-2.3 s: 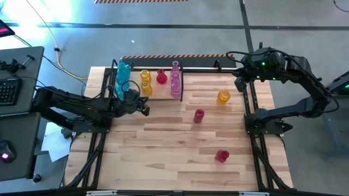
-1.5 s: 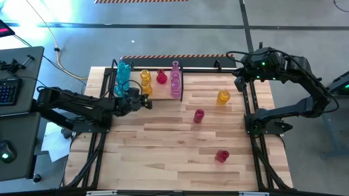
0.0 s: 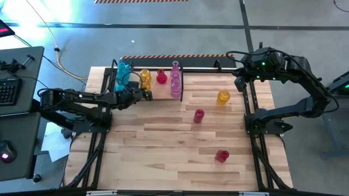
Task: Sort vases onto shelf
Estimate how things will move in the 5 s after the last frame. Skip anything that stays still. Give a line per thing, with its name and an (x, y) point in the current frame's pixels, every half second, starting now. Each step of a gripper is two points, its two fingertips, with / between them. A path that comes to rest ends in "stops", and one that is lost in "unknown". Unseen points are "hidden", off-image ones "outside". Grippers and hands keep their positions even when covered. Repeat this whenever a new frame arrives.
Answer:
robot's left gripper: (147, 88)/(147, 88) (147, 88)/(147, 88) (148, 87)/(148, 87) (148, 86)/(148, 86) (149, 87)/(149, 87) (151, 91)/(151, 91) (151, 95)/(151, 95) (143, 92)/(143, 92) (141, 89)/(141, 89) (144, 87)/(144, 87) (145, 88)/(145, 88)

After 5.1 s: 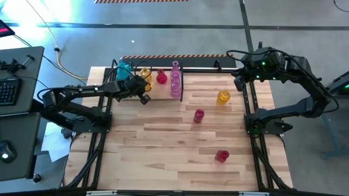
ribbed yellow vase: (223, 97) (223, 97) (223, 97) (223, 97) (223, 97) (223, 97) (223, 97) (222, 98) (218, 98) (211, 87) (196, 76)
robot's left gripper: (145, 88)/(145, 88) (145, 86)/(145, 86) (149, 90)/(149, 90) (161, 83)/(161, 83) (126, 67)/(126, 67) (109, 71)/(109, 71) (109, 74)/(109, 74) (110, 76)/(110, 76) stops
robot's right gripper: (231, 74)/(232, 72) (231, 74)/(232, 72) (231, 74)/(232, 72) (230, 82)/(231, 81) (221, 90)/(222, 89) (222, 91)/(223, 90) (224, 93)/(229, 91) (222, 97)/(228, 96) (222, 96)/(223, 95) (217, 95)/(217, 95) (208, 71)/(208, 71)

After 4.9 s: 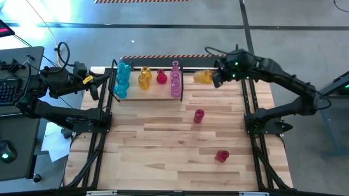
ribbed yellow vase: (204, 77) (168, 78) (154, 90) (154, 91) (155, 94) (157, 96) (158, 95) (157, 93) (158, 93) (160, 93) (161, 93)
robot's left gripper: (110, 76)/(110, 76) (116, 77)/(116, 77) (125, 83)/(125, 83) (143, 99)/(143, 99) (153, 100)/(153, 100) (153, 99)/(153, 99) (157, 95)/(157, 95) (156, 94)/(156, 94) (155, 94)/(156, 94) (159, 95)/(159, 95) (161, 96)/(161, 96)
robot's right gripper: (212, 75)/(212, 74) (170, 71)/(171, 71) (160, 86)/(160, 86) (160, 86)/(160, 86) (162, 87)/(163, 87) (162, 88)/(162, 88) (163, 88)/(164, 87) (160, 88)/(161, 87) (158, 90)/(158, 89) (161, 91)/(161, 90) (161, 91)/(162, 90)

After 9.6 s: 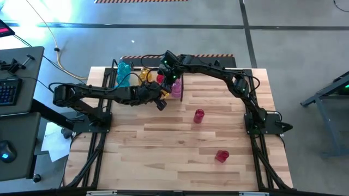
robot's left gripper: (163, 92)/(163, 92) (161, 93)/(161, 93) (161, 94)/(161, 94) (161, 93)/(161, 93) (159, 92)/(159, 92) (157, 88)/(157, 88) (161, 96)/(161, 96) (158, 83)/(159, 89) (161, 84)/(161, 90) stops
robot's right gripper: (160, 89)/(160, 87) (159, 90)/(159, 88) (158, 89)/(159, 87) (157, 87)/(158, 84) (155, 85)/(156, 82) (155, 71)/(156, 67) (164, 59)/(166, 55) (173, 62)/(175, 59) (175, 64)/(176, 60) stops

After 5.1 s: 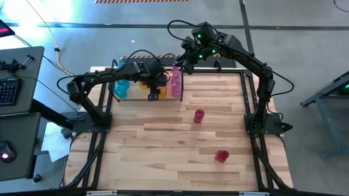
ribbed yellow vase: (161, 90) (161, 90) (160, 90) (156, 90) (152, 91) (148, 92) (144, 92) stops
robot's left gripper: (161, 86)/(160, 92) (160, 85)/(160, 91) (159, 89)/(160, 92) (154, 90)/(154, 92) (149, 92)/(150, 94) (146, 89)/(146, 91) (141, 94)/(141, 96) (141, 93)/(141, 94) (142, 92)/(142, 94) stops

